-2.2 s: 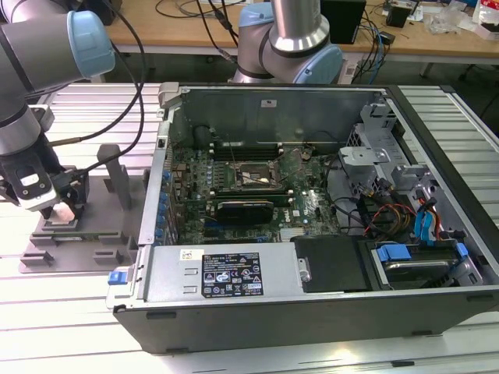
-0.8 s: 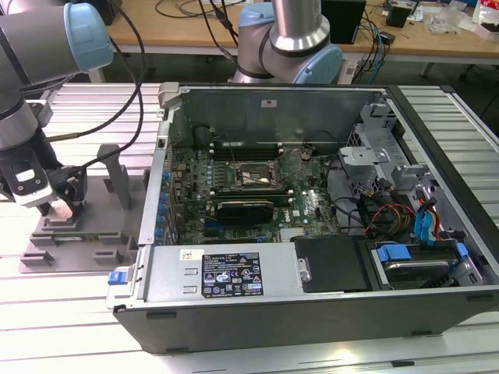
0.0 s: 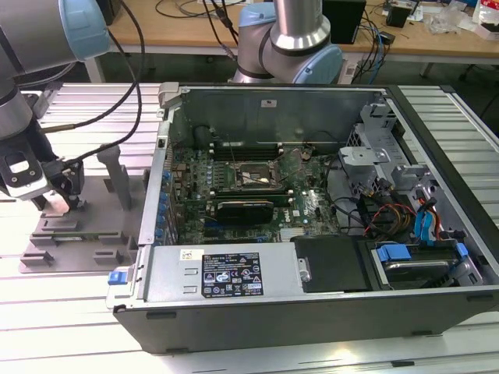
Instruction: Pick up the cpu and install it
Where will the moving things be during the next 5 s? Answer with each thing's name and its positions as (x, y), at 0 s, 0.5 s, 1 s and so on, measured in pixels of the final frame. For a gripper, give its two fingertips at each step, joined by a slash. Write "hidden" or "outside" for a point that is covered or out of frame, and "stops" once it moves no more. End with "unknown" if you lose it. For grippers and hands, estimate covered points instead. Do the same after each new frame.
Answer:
square silver CPU: (55, 204) (54, 202) (52, 198) (49, 193) (45, 188) (41, 183) (38, 178) (34, 172) (30, 167) (26, 161) (21, 154)
gripper: (80, 210)/(53, 211) (79, 210)/(53, 211) (77, 206)/(51, 207) (75, 202)/(48, 203) (72, 198)/(45, 199) (66, 188)/(38, 189) (63, 183)/(34, 184) (61, 179)/(31, 180) (58, 174)/(28, 175) (56, 170)/(25, 171) (53, 165)/(21, 166)

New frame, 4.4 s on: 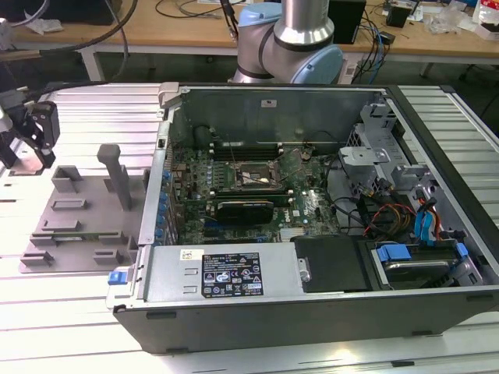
square silver CPU: (27, 162) (22, 155) (17, 148) (12, 141) (6, 134) (4, 125) (2, 115) (0, 105) (0, 100) (0, 94) (0, 89)
gripper: (56, 171)/(26, 172) (54, 166)/(22, 167) (50, 160)/(18, 161) (45, 152)/(12, 153) (41, 145)/(7, 146) (37, 139)/(2, 139) (30, 127)/outside (25, 119)/outside (21, 111)/outside (17, 104)/outside (24, 104)/outside

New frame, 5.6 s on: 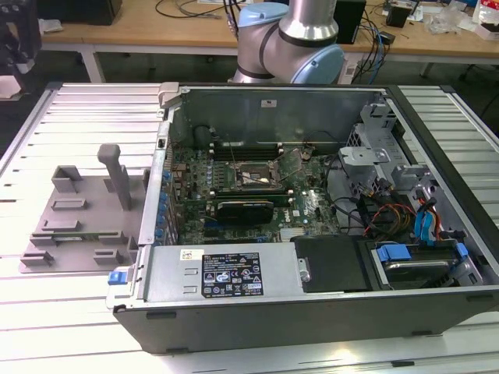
square silver CPU: (2, 88) (16, 87) (31, 87) (48, 87) (68, 87) (89, 87) (109, 87) (129, 87) (148, 87) (160, 87) (172, 87)
gripper: (37, 104)/outside (54, 103)/(17, 104) (66, 103)/(29, 104) (82, 103)/(45, 104) (98, 103)/(62, 103) (120, 103)/(84, 103) (138, 102)/(102, 103) (157, 102)/(122, 103) (174, 102)/(139, 103) (185, 102)/(150, 102) (193, 102)/(158, 102)

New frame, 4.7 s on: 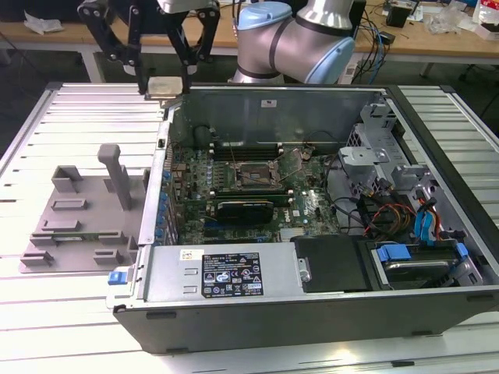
square silver CPU: (165, 87) (175, 87) (183, 88) (193, 88) (205, 90) (213, 94) (218, 98) (223, 103) (233, 111) (240, 118) (245, 124)
gripper: (187, 102)/(152, 102) (196, 102)/(162, 102) (203, 102)/(169, 102) (214, 102)/(180, 102) (224, 102)/(191, 102) (232, 107)/(199, 107) (237, 112)/(204, 112) (240, 114)/(207, 115) (250, 122)/(219, 123) (255, 126)/(224, 126) (261, 133)/(230, 133)

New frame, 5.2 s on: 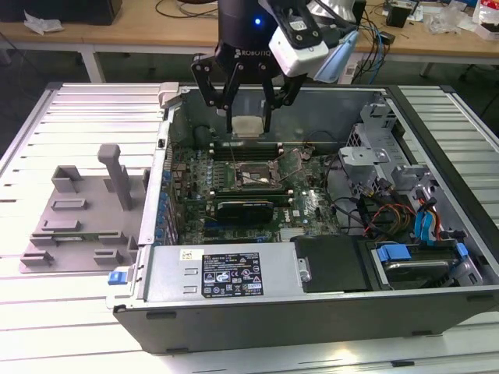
square silver CPU: (247, 127) (248, 132) (249, 136) (250, 140) (251, 144) (252, 149) (251, 148) (250, 145) (254, 144) (259, 143) (259, 143)
gripper: (262, 136)/(232, 136) (263, 140)/(233, 141) (264, 145)/(234, 146) (264, 148)/(235, 149) (265, 152)/(236, 153) (265, 156)/(237, 157) (264, 155)/(237, 156) (263, 151)/(237, 152) (265, 148)/(239, 149) (271, 148)/(246, 149) (271, 148)/(246, 148)

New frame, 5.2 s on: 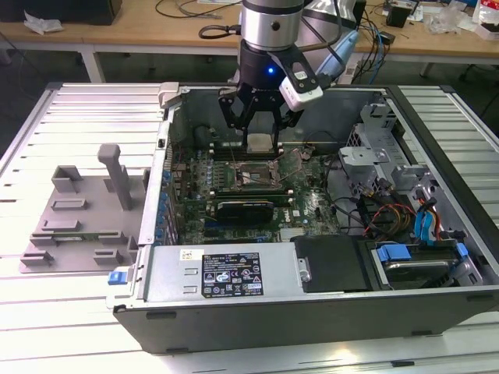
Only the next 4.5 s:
gripper: (271, 148)/(246, 149) (271, 148)/(246, 149) (271, 148)/(246, 149) (271, 148)/(246, 148) (270, 149)/(246, 148) (270, 151)/(245, 146) (268, 153)/(245, 144) (266, 154)/(246, 143) stops

